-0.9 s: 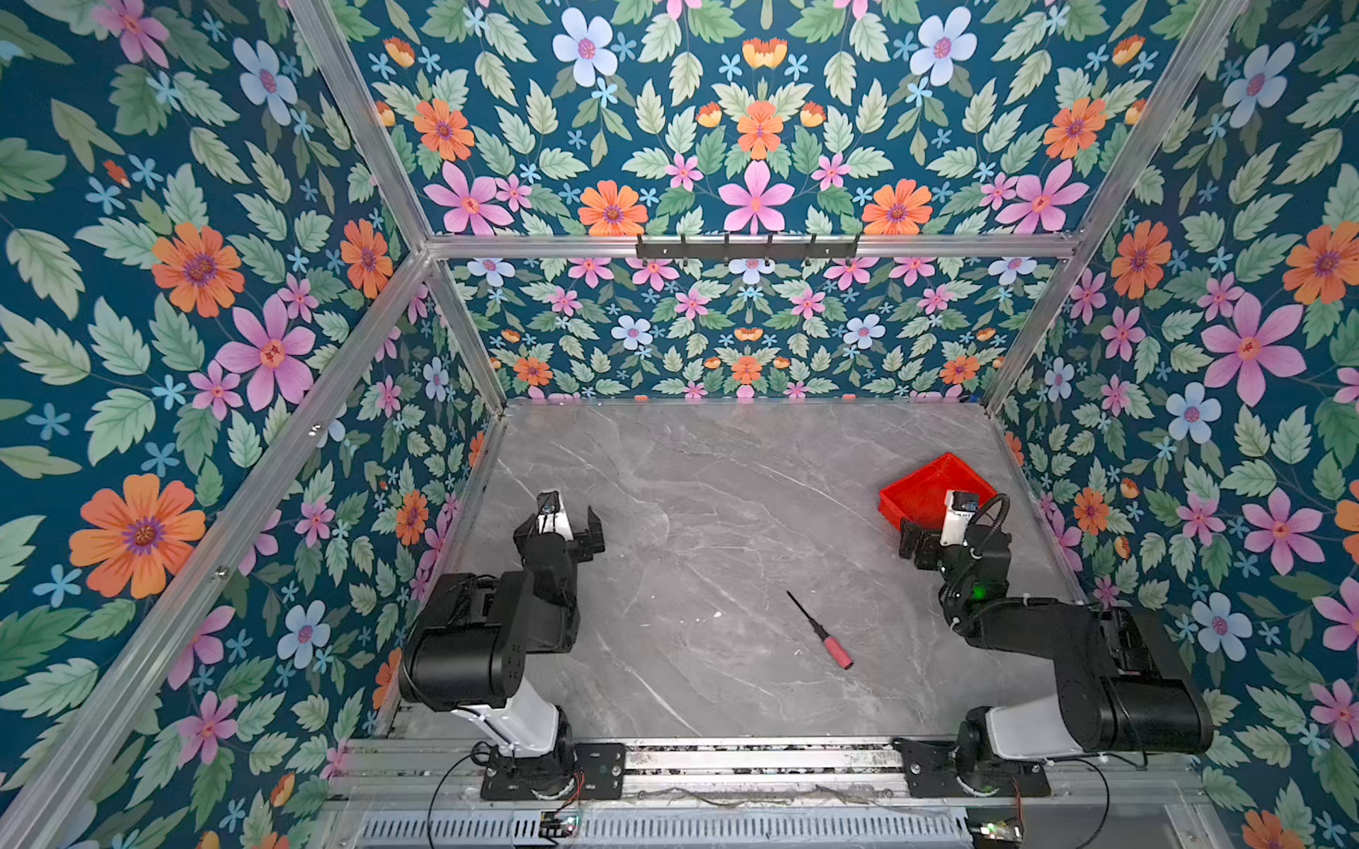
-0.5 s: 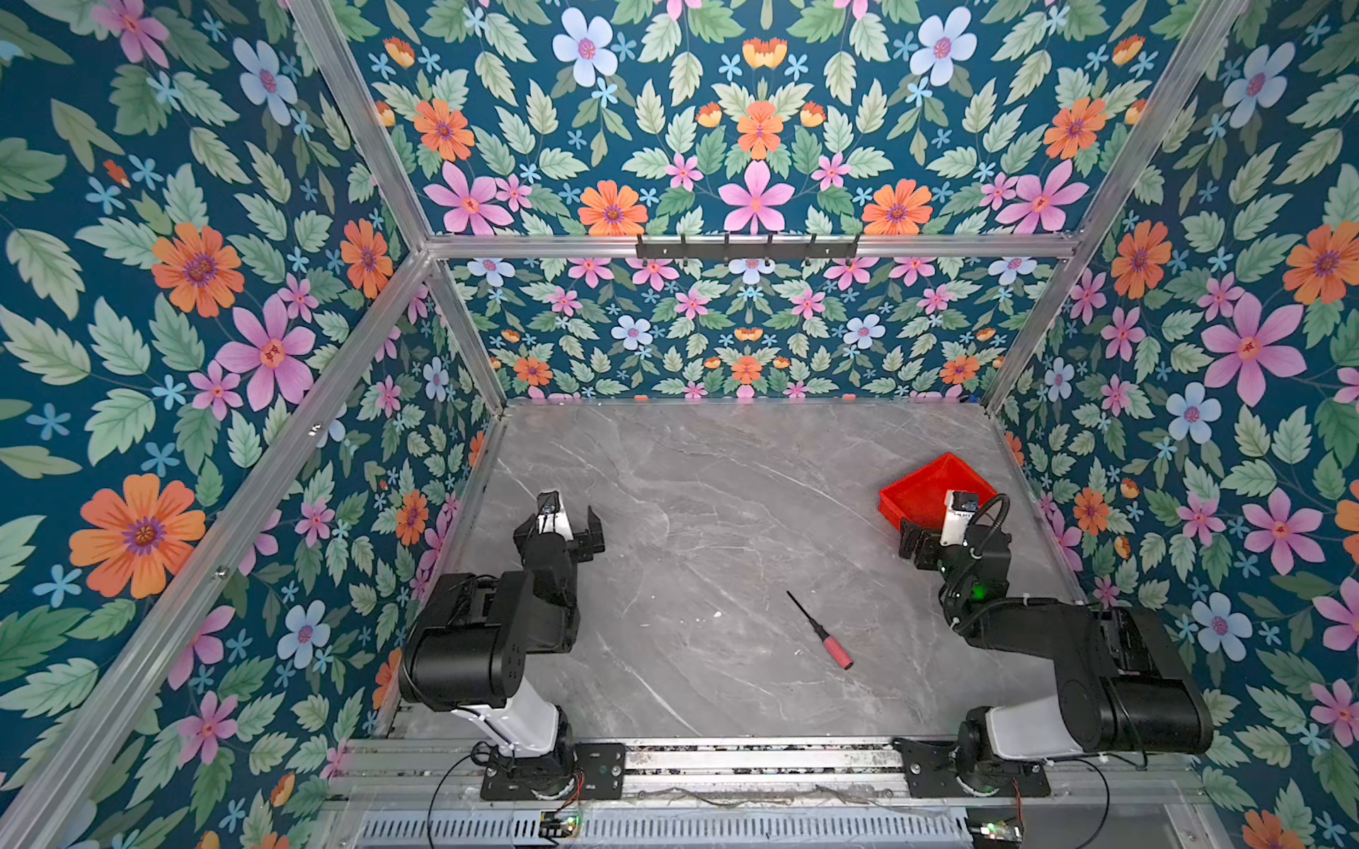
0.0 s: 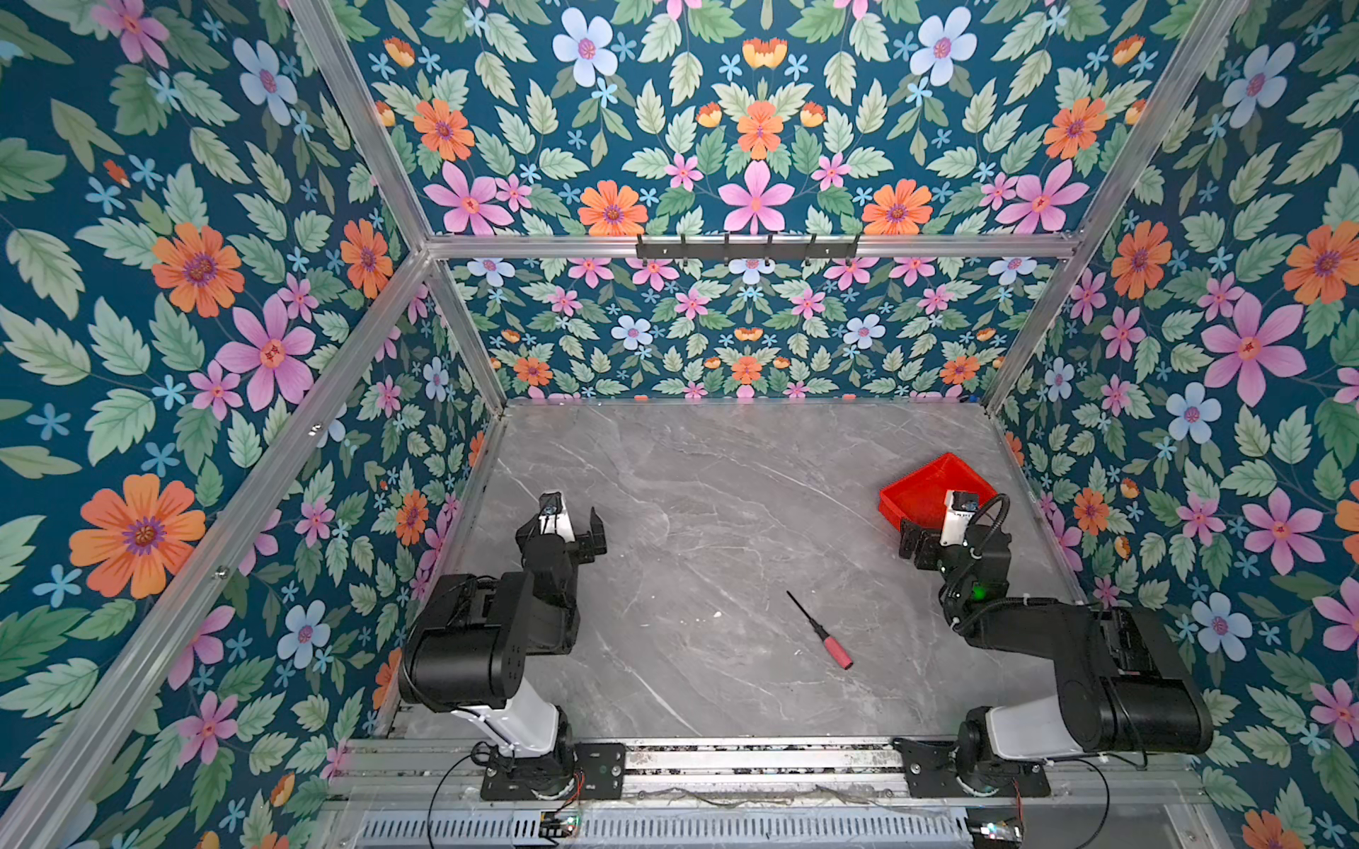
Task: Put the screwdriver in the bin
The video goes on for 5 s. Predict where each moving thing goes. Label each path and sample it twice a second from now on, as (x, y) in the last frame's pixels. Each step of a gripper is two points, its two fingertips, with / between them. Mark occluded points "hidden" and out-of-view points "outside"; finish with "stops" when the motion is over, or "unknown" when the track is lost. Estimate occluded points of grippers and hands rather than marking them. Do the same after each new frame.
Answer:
left gripper: (535, 512)/(595, 507) (550, 497)/(609, 497) (590, 487)/(644, 508) (648, 509)/(684, 558) (680, 541)/(700, 603) (687, 551)/(703, 615) (688, 555)/(703, 619) (690, 555)/(706, 618) (707, 544)/(727, 608) (742, 531)/(765, 593) (789, 524)/(817, 579)
right gripper: (903, 520)/(962, 522) (910, 507)/(969, 509) (880, 517)/(937, 511) (829, 567)/(876, 553) (815, 631)/(852, 614) (821, 664)/(854, 645) (828, 663)/(846, 650) (829, 656)/(841, 647) (852, 611)/(863, 602) (887, 559)/(898, 552) (916, 530)/(926, 526)

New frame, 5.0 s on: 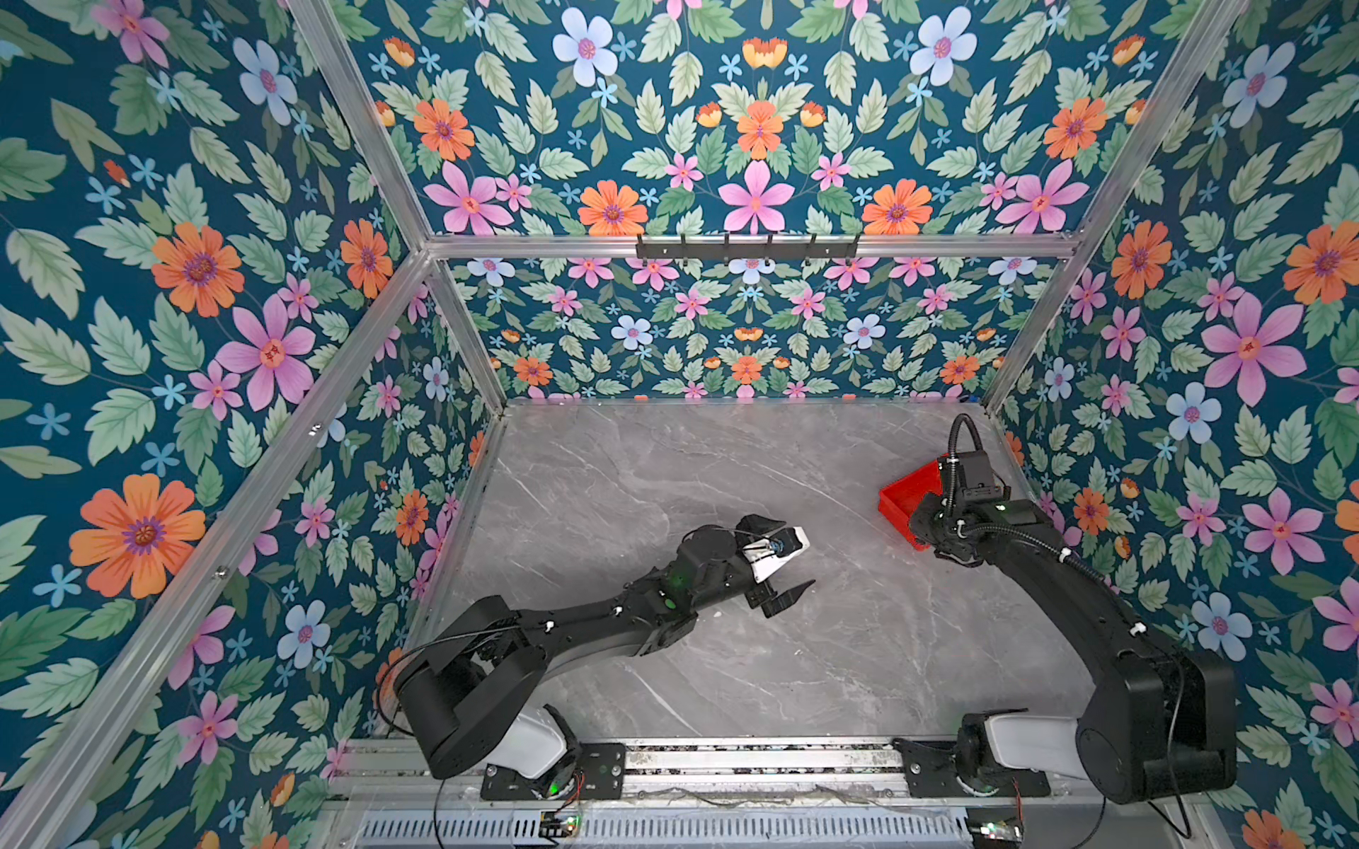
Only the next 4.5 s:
left gripper: (788, 524)/(815, 579) (804, 514)/(835, 569) (805, 512)/(837, 567) (798, 515)/(831, 568) (751, 504)/(794, 549) (663, 505)/(715, 531) (568, 525)/(626, 529) (529, 519)/(589, 514) stops
right gripper: (915, 531)/(926, 526) (924, 518)/(935, 518) (921, 516)/(935, 521) (919, 499)/(950, 526) (927, 499)/(964, 525) (911, 516)/(962, 526) (894, 529)/(951, 530) (897, 527)/(956, 529) stops

